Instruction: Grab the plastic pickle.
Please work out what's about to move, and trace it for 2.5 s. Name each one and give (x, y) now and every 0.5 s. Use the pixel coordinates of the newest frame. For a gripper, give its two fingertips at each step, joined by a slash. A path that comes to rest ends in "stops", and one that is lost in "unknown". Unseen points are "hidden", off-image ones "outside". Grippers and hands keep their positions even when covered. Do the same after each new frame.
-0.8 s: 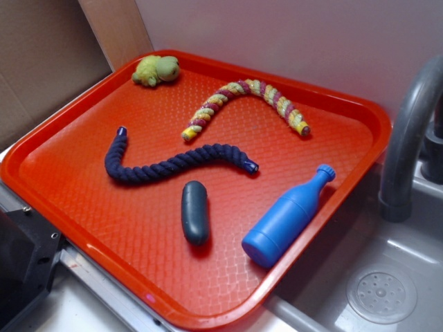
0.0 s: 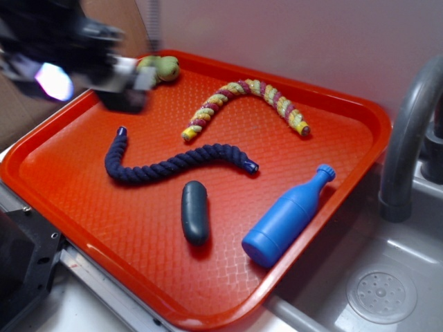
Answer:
dark green plastic pickle: (195, 213) (195, 213) (195, 213) (182, 218) (156, 193) (120, 137)
robot's right gripper: (65, 85)/(124, 94) (118, 138)/(183, 136) (130, 156)/(193, 158) (151, 215)/(205, 215) (169, 212)/(209, 214) (125, 100)/(156, 108)

